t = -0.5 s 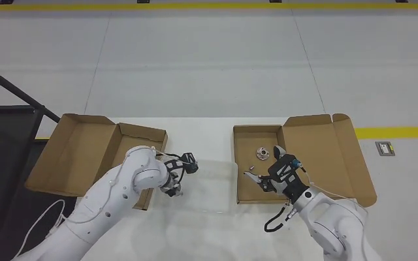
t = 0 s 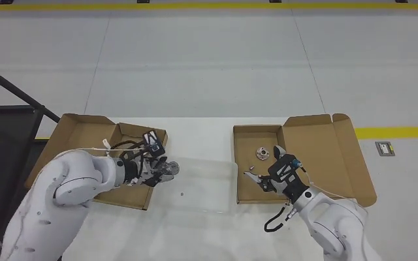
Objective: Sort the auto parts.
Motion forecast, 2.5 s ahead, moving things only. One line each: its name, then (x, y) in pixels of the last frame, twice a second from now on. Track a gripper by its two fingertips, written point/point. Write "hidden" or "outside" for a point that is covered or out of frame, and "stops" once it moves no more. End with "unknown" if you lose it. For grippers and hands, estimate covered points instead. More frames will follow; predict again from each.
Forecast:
round metal flange: (172, 168) (161, 170) (150, 172) (140, 174) stops
robot's left gripper: (167, 161)/(173, 176) (128, 154)/(136, 167) (132, 168)/(142, 175) (136, 169)/(147, 175) (121, 161)/(147, 174) (98, 152)/(126, 173)

